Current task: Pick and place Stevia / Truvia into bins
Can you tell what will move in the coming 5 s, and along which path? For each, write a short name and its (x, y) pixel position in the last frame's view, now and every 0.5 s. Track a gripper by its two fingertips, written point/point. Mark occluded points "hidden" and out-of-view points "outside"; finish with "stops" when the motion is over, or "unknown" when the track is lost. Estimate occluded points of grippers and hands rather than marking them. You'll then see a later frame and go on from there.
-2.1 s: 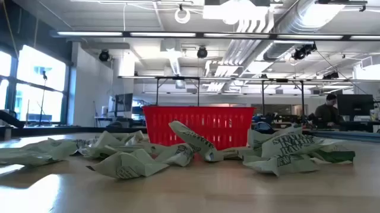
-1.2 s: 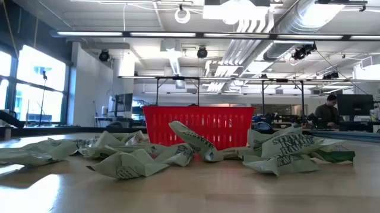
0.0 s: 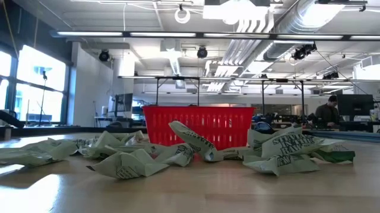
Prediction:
pale green Stevia packet: (119, 139) (119, 139) (119, 139) (119, 139) (119, 139) (119, 139) (118, 139) (115, 139) (136, 104) hidden hidden
robot's left gripper: outside outside outside outside (123, 57)/(127, 51) (107, 98)/(109, 95) (111, 123)/(116, 121) (108, 142)/(109, 143) (121, 111)/(121, 110) (192, 86)/(191, 85) (183, 106)/(183, 103)
robot's right gripper: outside outside outside outside outside outside (265, 51)/(271, 62) (265, 54)/(273, 66) (266, 47)/(273, 59) (275, 43)/(279, 57) (292, 49)/(283, 64)

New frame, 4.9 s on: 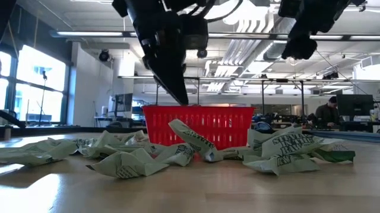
robot's left gripper: (186, 106)/(186, 104) (133, 82)/(127, 80) (93, 44)/(91, 40) (85, 44)/(82, 42) (107, 94)/(109, 95) (127, 112)/(128, 112) (132, 137)/(131, 138) (154, 103)/(154, 103) (190, 93)/(191, 87) (148, 101)/(151, 99) (150, 131)/(149, 132)
robot's right gripper: (289, 40)/(283, 57) (309, 99)/(283, 103) (297, 148)/(266, 140) (294, 143)/(293, 143) (221, 65)/(219, 69) (224, 64)/(216, 76) (267, 75)/(262, 83) (282, 77)/(280, 83) (283, 71)/(276, 79) (285, 73)/(278, 81) (282, 75)/(279, 82)

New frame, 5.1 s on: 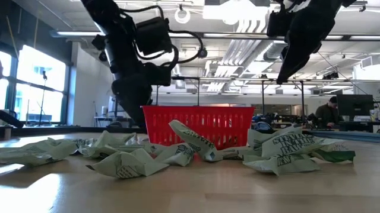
crumpled sweetener packet: (146, 141) (145, 139) (175, 60) (190, 76) hidden hidden hidden hidden hidden hidden hidden
pale green Stevia packet: (318, 143) (318, 143) (318, 143) (318, 143) (318, 143) (300, 127) (265, 95) hidden hidden hidden hidden
crumpled sweetener packet: (88, 143) (88, 143) (88, 143) (88, 143) (88, 143) (88, 143) (88, 143) (87, 143) (85, 140) (129, 119) (185, 99)
robot's left gripper: (151, 133)/(150, 134) (153, 146)/(153, 148) (171, 57)/(171, 57) (192, 90)/(198, 71) (136, 78)/(137, 65) (86, 85)/(81, 81) (56, 122)/(49, 122) (75, 127)/(73, 123) (82, 151)/(85, 151) (168, 60)/(169, 60) (173, 86)/(183, 72)
robot's right gripper: (281, 75)/(278, 83) (277, 74)/(276, 82) (266, 67)/(262, 80) (282, 93)/(267, 103) (328, 126)/(286, 132) (296, 156)/(286, 157) (254, 59)/(254, 59) (238, 79)/(240, 87) (296, 94)/(285, 96) (325, 97)/(315, 103) (306, 102)/(294, 110)

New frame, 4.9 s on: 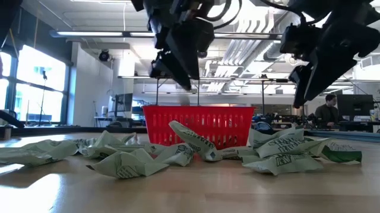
green and white Truvia packet: (337, 151) (337, 151) (337, 151) (337, 151) (337, 152) (335, 141) (217, 85) hidden hidden hidden hidden
pale green Stevia packet: (77, 146) (77, 146) (77, 146) (77, 146) (77, 146) (77, 146) (77, 146) (77, 146) (77, 146) (86, 142) (167, 83)
Stevia In The Raw packet: (286, 149) (286, 149) (286, 149) (286, 149) (273, 149) (270, 149) stops
robot's left gripper: (187, 90)/(196, 79) (115, 113)/(128, 107) (100, 148)/(109, 149) (135, 93)/(136, 93) (162, 71)/(157, 64) (132, 81)/(128, 79) (99, 84)/(97, 80) (86, 110)/(90, 96) (96, 129)/(83, 124) (88, 144)/(87, 144) (165, 91)/(164, 91)
robot's right gripper: (306, 100)/(295, 107) (269, 87)/(264, 94) (275, 87)/(272, 96) (348, 109)/(324, 123) (330, 179)/(318, 179) (347, 145)/(346, 145) (218, 71)/(217, 80) (280, 88)/(269, 90) (352, 122)/(317, 118) (357, 120)/(323, 116) (366, 120)/(328, 116)

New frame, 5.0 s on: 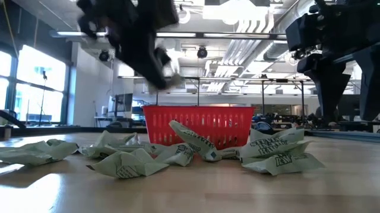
red plastic basket: (199, 128) (199, 128) (195, 128) (193, 128) (192, 128) (188, 128) (187, 128) (174, 116) (169, 117) (167, 122) (164, 127)
robot's left gripper: (165, 91)/(164, 91) (146, 92)/(141, 86) (77, 111)/(66, 110) (79, 114)/(67, 114) (78, 114)/(66, 114) (79, 114)/(66, 114) (79, 114)/(66, 114) (81, 113)/(69, 114) (81, 113)/(69, 114) (85, 118)/(73, 119) (129, 133)/(122, 135)
robot's right gripper: (366, 120)/(328, 116) (353, 96)/(299, 108) (304, 104)/(268, 117) (312, 145)/(275, 146) (282, 143)/(252, 139) (287, 155)/(251, 146) (263, 154)/(251, 152) (278, 126)/(278, 126) (194, 78)/(193, 82) (224, 99)/(220, 103) (228, 118)/(224, 121)

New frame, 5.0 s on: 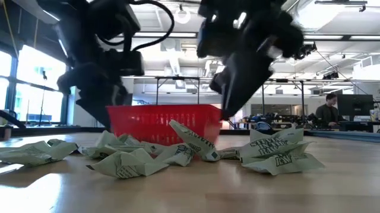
red plastic basket: (164, 127) (177, 127) (185, 127) stops
crumpled sweetener packet: (62, 146) (62, 146) (62, 146) (62, 146) (66, 144) (71, 142) hidden hidden hidden hidden hidden
robot's left gripper: (129, 133)/(122, 135) (125, 131)/(121, 132) (106, 129)/(102, 129) (79, 121)/(53, 115) (75, 152)/(51, 154) (68, 109)/(66, 109) (150, 102)/(150, 101) (162, 98)/(160, 94) (83, 74)/(65, 57) (31, 91)/(4, 76) (23, 94)/outside
robot's right gripper: (228, 118)/(224, 121) (224, 125)/(224, 125) (265, 117)/(260, 118) (296, 143)/(291, 141) (291, 145)/(286, 143) (275, 143)/(271, 141) (270, 142)/(266, 140) (275, 139)/(271, 138) (325, 108)/(315, 113) (270, 52)/(266, 63) (251, 50)/(251, 51)

